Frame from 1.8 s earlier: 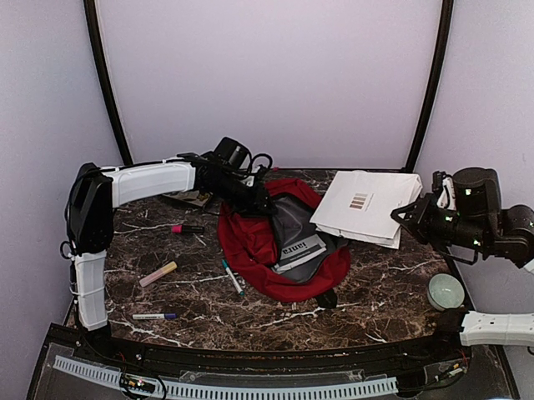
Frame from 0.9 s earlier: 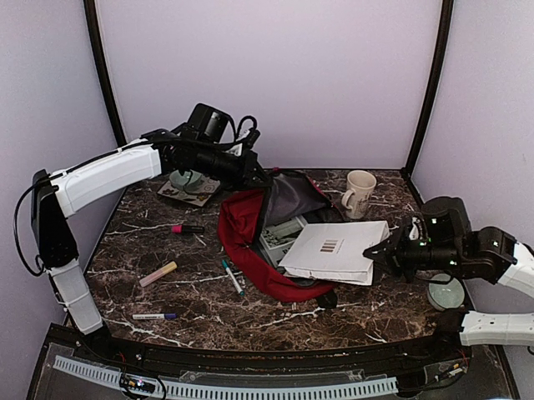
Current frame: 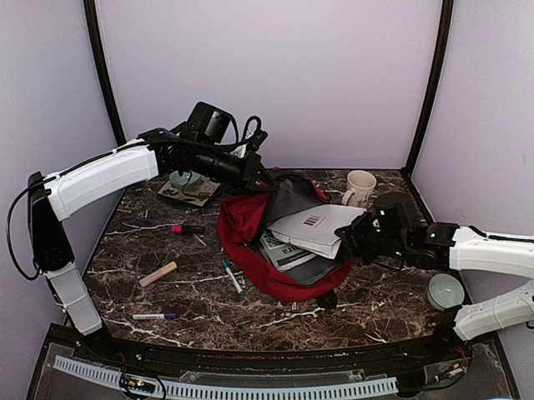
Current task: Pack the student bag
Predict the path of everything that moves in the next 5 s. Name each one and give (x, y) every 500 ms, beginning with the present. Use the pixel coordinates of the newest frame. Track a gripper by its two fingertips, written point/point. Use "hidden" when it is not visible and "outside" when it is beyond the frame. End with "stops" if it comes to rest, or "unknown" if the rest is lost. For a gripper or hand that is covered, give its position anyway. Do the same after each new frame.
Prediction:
white book: (317, 229) (310, 219) (305, 216) (301, 220) (301, 230) (302, 234) (303, 235) hidden hidden hidden hidden
robot's left gripper: (278, 190)/(278, 190) (280, 188)/(280, 188) (279, 188)/(279, 188) (276, 185)/(276, 185) (272, 184)/(272, 184) (266, 194)/(266, 194) (285, 233)/(297, 241) (248, 194)/(268, 202) (210, 229)/(233, 232) (215, 248)/(235, 242) (225, 252)/(239, 243)
robot's right gripper: (338, 231)/(340, 235) (326, 220)/(327, 224) (313, 216)/(315, 220) (295, 202)/(309, 229) (313, 191)/(328, 225) (351, 197)/(379, 217) (351, 185)/(384, 197) (337, 176)/(359, 184) (326, 193)/(345, 198) (333, 200)/(352, 207) (340, 214)/(359, 222)

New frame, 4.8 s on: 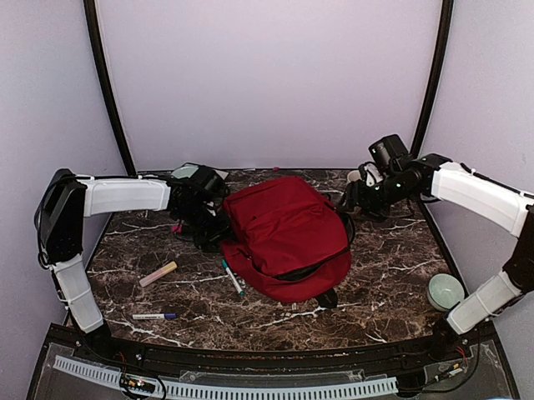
red backpack: (285, 239) (286, 239) (286, 239) (286, 239) (285, 239) (274, 239) (271, 243) (270, 243) (269, 245) stops
white marker with teal cap: (233, 277) (233, 277) (233, 278) (233, 278) (233, 278) (231, 279) (228, 280) (227, 282) (226, 284) stops
robot's left gripper: (223, 251)/(238, 242) (233, 248)/(245, 237) (230, 258)/(240, 250) (237, 255)/(241, 251) (236, 247)/(236, 247) (198, 232)/(198, 232) (196, 250)/(196, 250) (196, 252)/(196, 252) (206, 254)/(207, 254) (210, 257)/(211, 257) (211, 250)/(211, 250)
robot's right gripper: (337, 208)/(357, 216) (345, 218)/(364, 227) (348, 217)/(368, 226) (350, 217)/(369, 226) (350, 226)/(369, 234) (323, 225)/(343, 229) (234, 225)/(257, 223) (209, 249)/(228, 249) (207, 253)/(222, 255) (206, 252)/(218, 255) (202, 242)/(212, 246)

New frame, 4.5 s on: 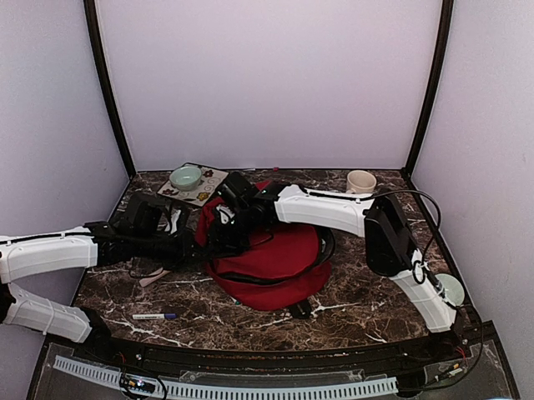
robot's left gripper: (210, 257)/(211, 257) (211, 250)/(211, 250) (212, 230)/(212, 230) (207, 228)/(207, 228) (206, 226)/(206, 226) (205, 225)/(205, 225) (205, 222)/(205, 222) (206, 221)/(206, 221) (201, 222)/(209, 215) (179, 242)/(202, 224) (189, 251)/(208, 235)
robot's right gripper: (206, 252)/(218, 255) (202, 242)/(212, 246) (218, 221)/(234, 219) (219, 225)/(232, 211) (203, 238)/(211, 222) (199, 236)/(207, 223) (204, 240)/(209, 231) (202, 236)/(204, 232) (205, 237)/(206, 236) (213, 239)/(214, 239) (220, 241)/(220, 241)

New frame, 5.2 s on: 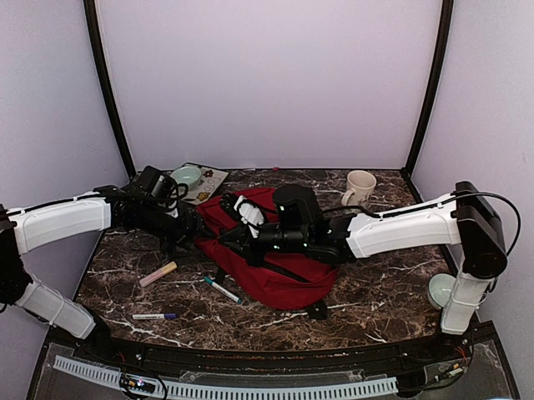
red backpack: (270, 248) (271, 248) (273, 248) (272, 247) (272, 244) (273, 241) (271, 239) (267, 238) (261, 239) stops
robot's left gripper: (196, 253)/(215, 237) (208, 250)/(225, 234) (221, 249)/(230, 240) (223, 239)/(225, 238) (214, 233)/(215, 232) (233, 214)/(235, 214) (211, 212)/(229, 206) (209, 236)/(228, 226) (194, 237)/(214, 227) (211, 243)/(213, 242) (212, 243)/(213, 242)
robot's right gripper: (219, 241)/(220, 241) (219, 241)/(219, 241) (219, 241)/(220, 241) (221, 244)/(221, 244) (237, 253)/(237, 253) (238, 248)/(238, 248) (228, 249)/(228, 248) (219, 244)/(219, 244) (198, 244)/(198, 243) (200, 246)/(200, 245) (210, 249)/(210, 249)

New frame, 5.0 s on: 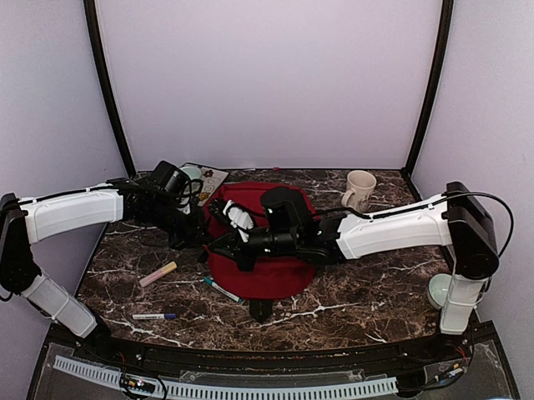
red backpack: (261, 241) (259, 241) (256, 242) (251, 242) (241, 243) (239, 245) (240, 246) (241, 246) (241, 245) (250, 242) (248, 242)
robot's left gripper: (212, 243)/(213, 242) (209, 244)/(210, 244) (206, 243)/(206, 243) (200, 241)/(201, 241) (174, 232)/(194, 224) (169, 239)/(193, 229) (186, 249)/(190, 247) (185, 248)/(186, 247) (189, 247)/(189, 246) (220, 226)/(221, 226) (204, 223)/(219, 222)
robot's right gripper: (209, 249)/(210, 248) (219, 252)/(219, 251) (237, 256)/(237, 256) (230, 254)/(230, 253) (195, 251)/(196, 251) (194, 258)/(194, 258) (194, 257)/(195, 256) (218, 261)/(218, 261) (235, 260)/(235, 260) (243, 262)/(243, 262) (234, 264)/(234, 264)

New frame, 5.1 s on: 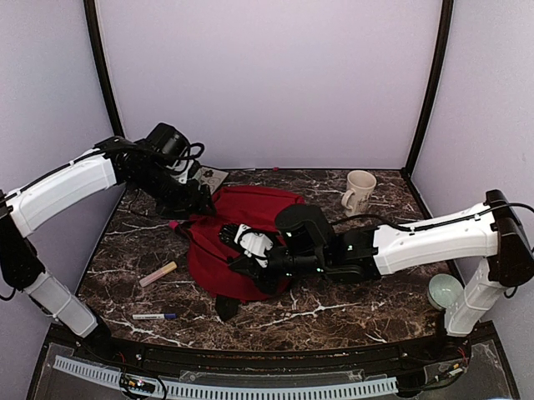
red backpack: (246, 243) (245, 243) (244, 243) (243, 242) (240, 239) (239, 237) (237, 237) (235, 236) (237, 236) stops
robot's left gripper: (191, 218)/(216, 214) (186, 248)/(212, 237) (195, 257)/(211, 248) (205, 253)/(206, 252) (195, 236)/(196, 236) (196, 222)/(197, 222) (189, 222)/(190, 221) (182, 224)/(183, 224) (181, 225)/(182, 225) (185, 226)/(185, 225) (174, 220)/(187, 214)
robot's right gripper: (230, 267)/(230, 266) (226, 260)/(226, 260) (226, 259)/(226, 258) (239, 260)/(239, 259) (265, 247)/(265, 247) (276, 237)/(276, 237) (268, 238)/(268, 238) (276, 235)/(276, 234) (283, 234)/(283, 233) (292, 232)/(292, 232) (295, 235)/(295, 235)

